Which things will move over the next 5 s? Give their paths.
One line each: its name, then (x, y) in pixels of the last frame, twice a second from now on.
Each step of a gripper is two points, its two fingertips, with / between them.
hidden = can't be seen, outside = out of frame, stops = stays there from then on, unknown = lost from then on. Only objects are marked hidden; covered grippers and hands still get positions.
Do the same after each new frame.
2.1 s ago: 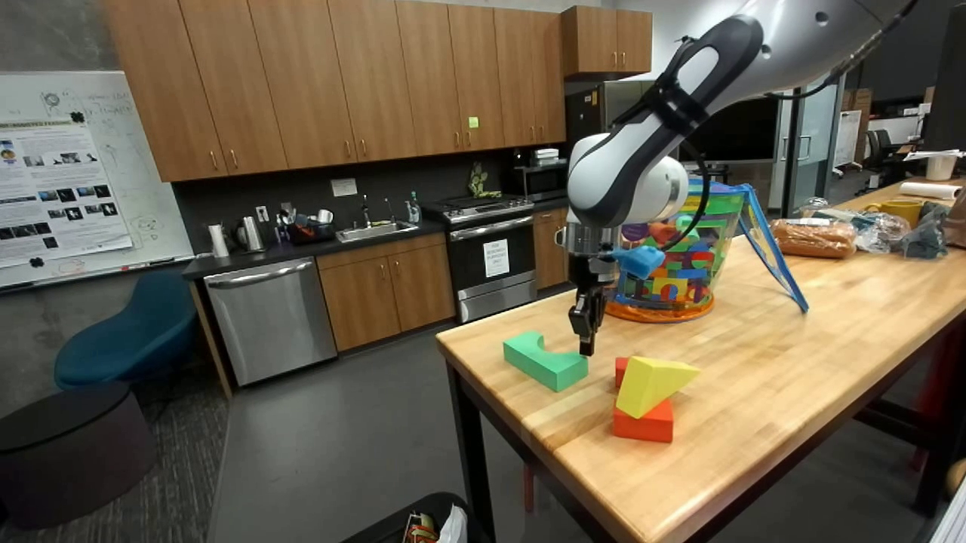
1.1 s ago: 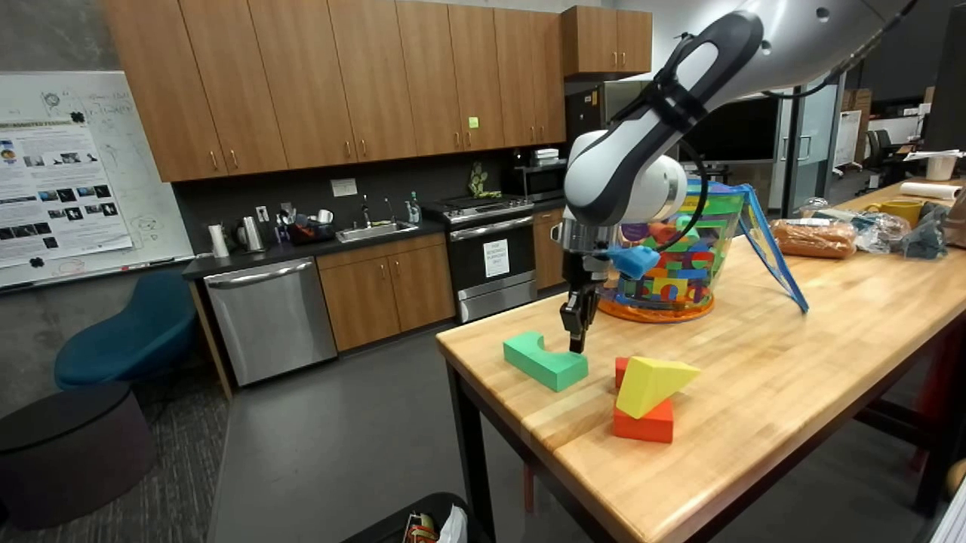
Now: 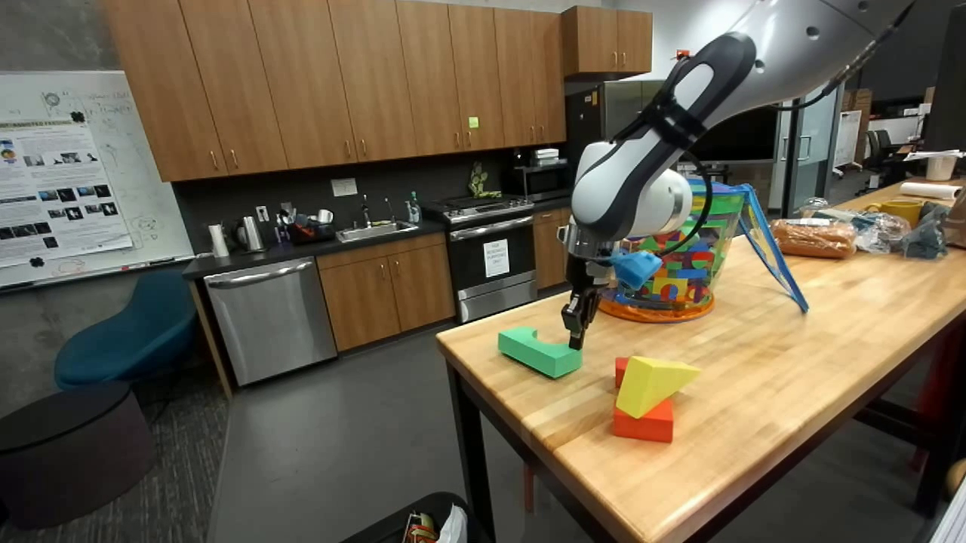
gripper: (575, 349)/(575, 349) (584, 337)/(584, 337) (576, 332)/(576, 332) (587, 333)/(587, 333) (581, 344)/(581, 344) (579, 351)/(578, 351) (567, 347)/(567, 347) (567, 349)/(567, 349) (567, 352)/(567, 352) (571, 343)/(571, 343) (582, 346)/(581, 346)

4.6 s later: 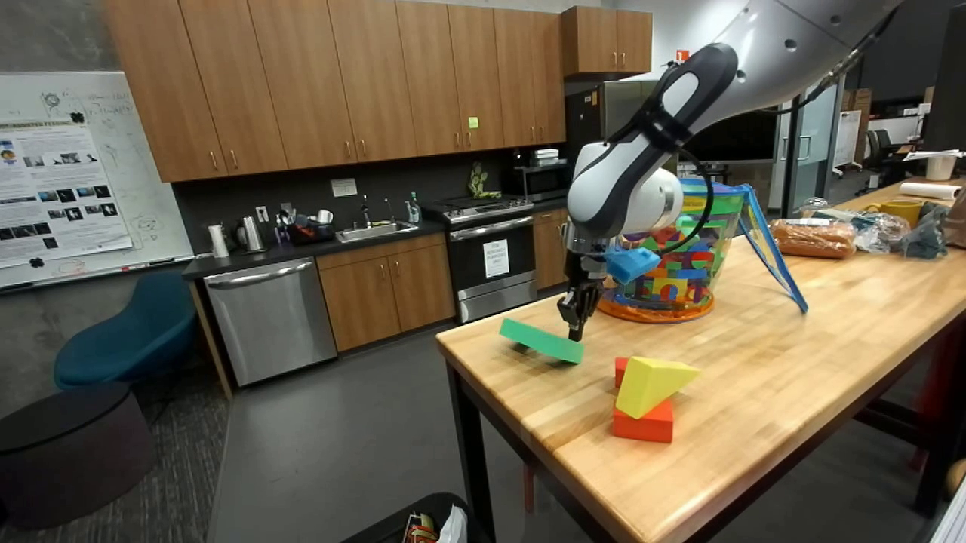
gripper: (574, 341)/(574, 341) (582, 348)/(582, 349) (581, 350)/(581, 350) (575, 349)/(575, 349) (570, 341)/(570, 341) (578, 350)/(578, 350) (569, 353)/(569, 353) (552, 352)/(552, 352) (540, 343)/(540, 343) (545, 338)/(545, 338) (558, 343)/(559, 344)

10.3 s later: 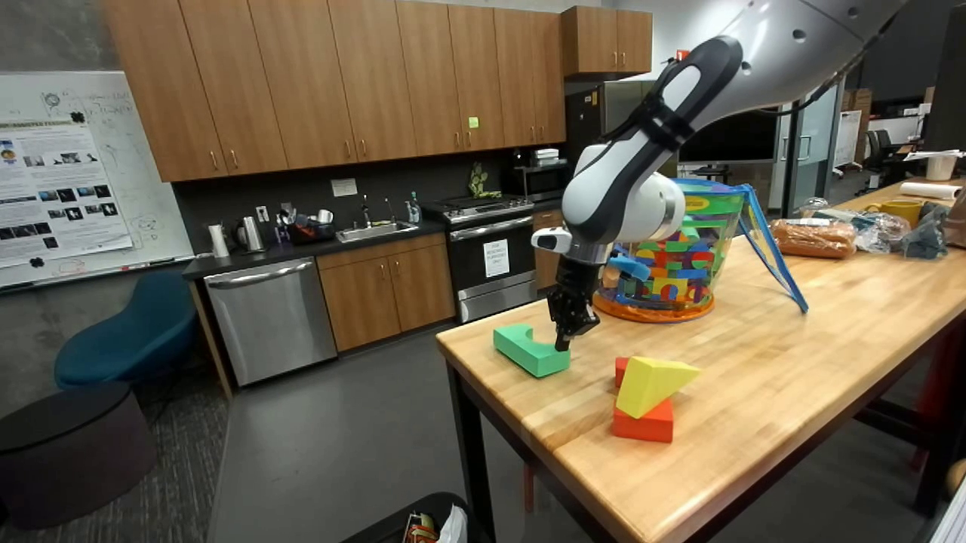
green arch block: (531, 351) (534, 344) (536, 341) (537, 341) (540, 339) (545, 337) stops
gripper: (560, 351)/(561, 351) (567, 345)/(568, 345) (569, 345)/(569, 345) (569, 345)/(570, 345) (570, 346)/(571, 346) (577, 363)/(578, 364) (577, 363)/(577, 363) (571, 345)/(571, 345) (582, 320)/(582, 320) (605, 296)/(601, 303) (643, 289)/(637, 299)

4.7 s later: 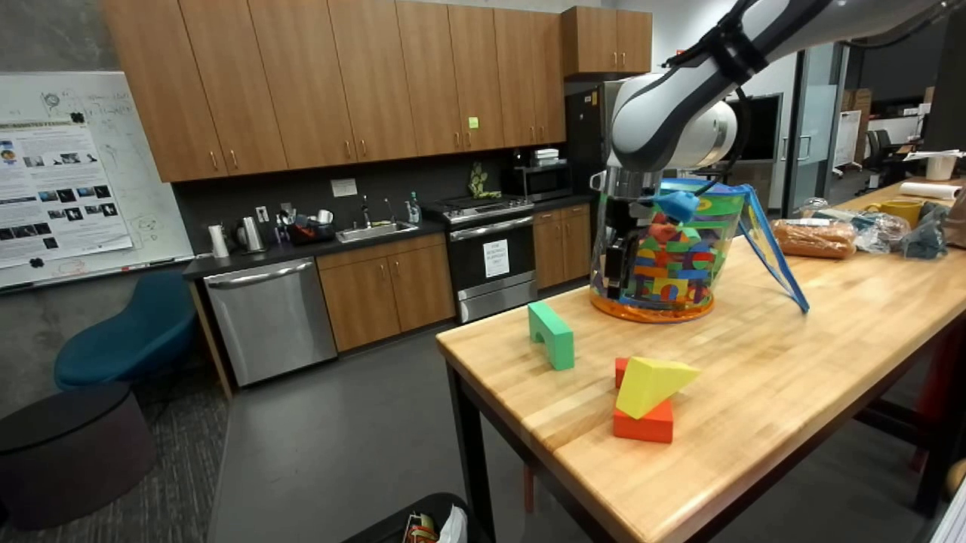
yellow triangular block: (651, 385) (651, 385) (651, 385) (651, 385) (651, 385) (651, 386) (654, 390) (637, 367) (610, 317) (587, 254) (584, 203)
gripper: (621, 289)/(614, 299) (661, 297)/(666, 303) (698, 327)/(736, 330) (688, 344)/(742, 350) (637, 338)/(686, 356) (637, 361)/(689, 383) (638, 382)/(670, 396) (621, 363)/(643, 376) (587, 311)/(599, 323) (567, 243)/(571, 253) (563, 192)/(563, 198)

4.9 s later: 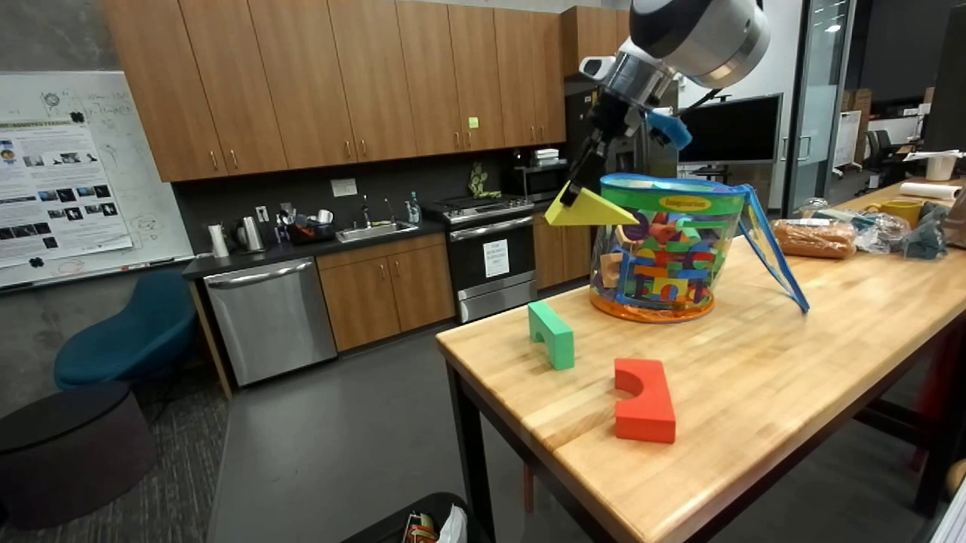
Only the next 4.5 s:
yellow triangular block: (584, 208) (583, 171) (592, 169) (601, 170) (610, 178) (615, 232) stops
gripper: (564, 199)/(564, 206) (563, 158)/(559, 162) (585, 152)/(578, 154) (597, 165)/(589, 165) (597, 159)/(589, 157) (607, 162)/(592, 158) (615, 156)/(598, 148) (635, 178)/(624, 167) (666, 245)/(667, 243) (674, 286)/(666, 297)

